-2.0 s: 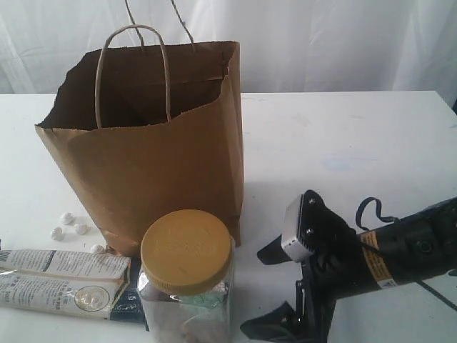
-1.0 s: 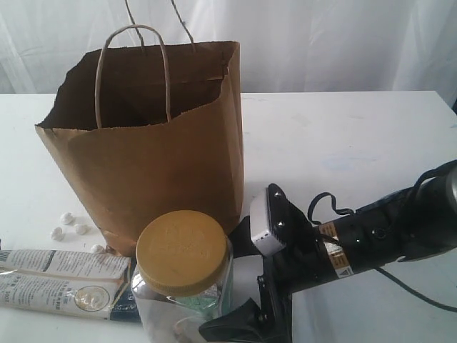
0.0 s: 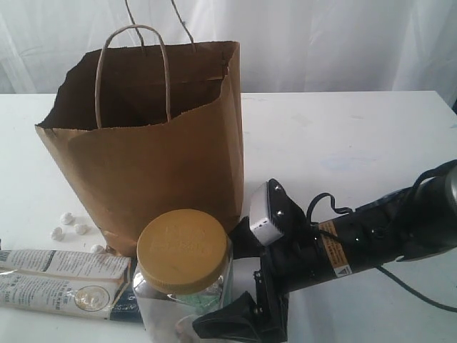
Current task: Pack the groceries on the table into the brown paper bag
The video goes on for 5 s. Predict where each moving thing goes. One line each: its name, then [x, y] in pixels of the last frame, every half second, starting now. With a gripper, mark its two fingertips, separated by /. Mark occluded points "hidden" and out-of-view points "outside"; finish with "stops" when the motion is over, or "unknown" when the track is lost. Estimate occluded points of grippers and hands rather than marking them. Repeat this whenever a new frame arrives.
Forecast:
clear nut jar with gold lid: [184, 287] [185, 278] [187, 268] [190, 256] [194, 252] [196, 173] [205, 7] [164, 10] [141, 21] [169, 20] hidden
robot's right gripper: [194, 328]/[206, 257] [183, 325]/[206, 256] [185, 314]/[207, 262] [183, 281]/[213, 235] [190, 298]/[222, 245] [192, 257]/[228, 195] outside outside outside outside outside

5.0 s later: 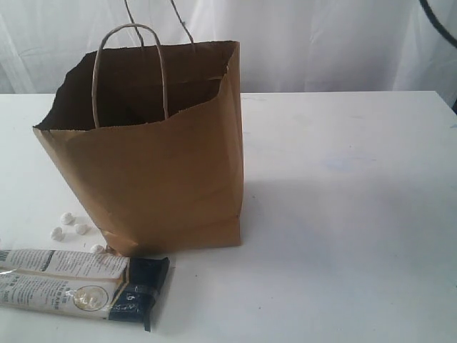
clear nut jar with gold lid: hidden hidden [343, 8] [220, 19] [133, 17] [129, 41] [140, 58] [150, 76] [153, 79] [154, 79] [129, 102]
robot's right gripper: outside outside outside [212, 30]/outside [112, 11]/outside [161, 78]/[175, 20] [154, 91]/[169, 37] [160, 101]/[173, 48] [173, 112]/[183, 59] [173, 112]/[184, 60] [173, 120]/[187, 56]

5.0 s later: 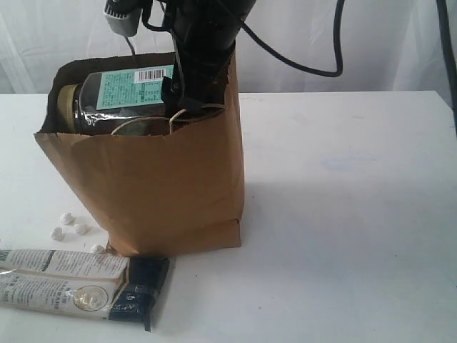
robot's right gripper: [173, 120]/[187, 56] [158, 60]/outside [144, 33]/outside outside outside [454, 166]/[454, 166] outside outside outside outside outside

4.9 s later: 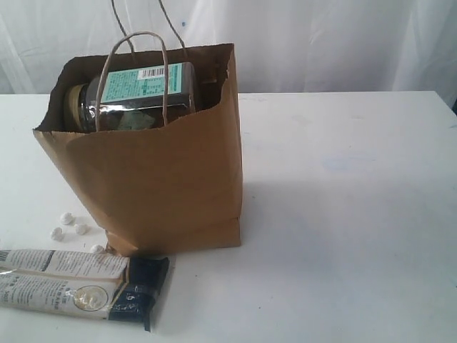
small white candy: [66, 218] [66, 218] [66, 218] [66, 218] [66, 218] [66, 218] [66, 218] [66, 218] hidden hidden [63, 31]
robot's left gripper: outside outside outside outside outside outside/[0, 137] [42, 150]/[50, 150] [65, 170]/[89, 175] [65, 179]/[76, 183] [11, 114]/[22, 117] outside

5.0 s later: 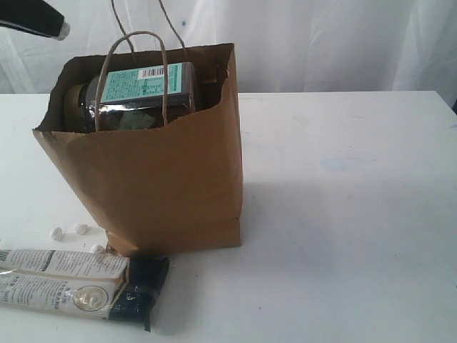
small white candy: [63, 31] [78, 71] hidden hidden hidden hidden hidden hidden hidden hidden hidden
robot's left gripper: outside [58, 32]/[64, 30] [55, 52]/[80, 48] outside outside outside/[39, 160] [36, 174]/[76, 180] [55, 180]/[90, 194] [56, 176]/[85, 190] [62, 186]/[78, 194] [52, 164]/[62, 168]

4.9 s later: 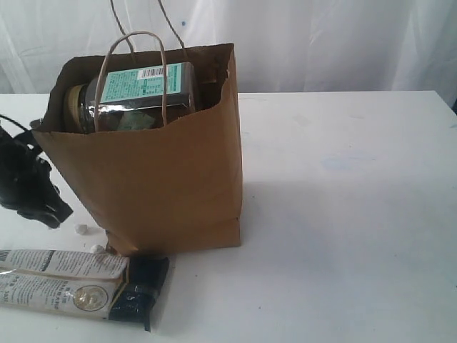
small white candy: hidden hidden [89, 94] [108, 96] [109, 97] hidden hidden hidden hidden hidden hidden
robot's left gripper: [62, 177]/[71, 182] [21, 56]/[32, 58] [55, 37]/[63, 40] [78, 50]/[85, 53] [80, 50]/[86, 53] [65, 41]/[99, 58] [41, 31]/[44, 32] outside [9, 136]/[11, 137] [78, 178]/[80, 179] [71, 174]/[92, 184]

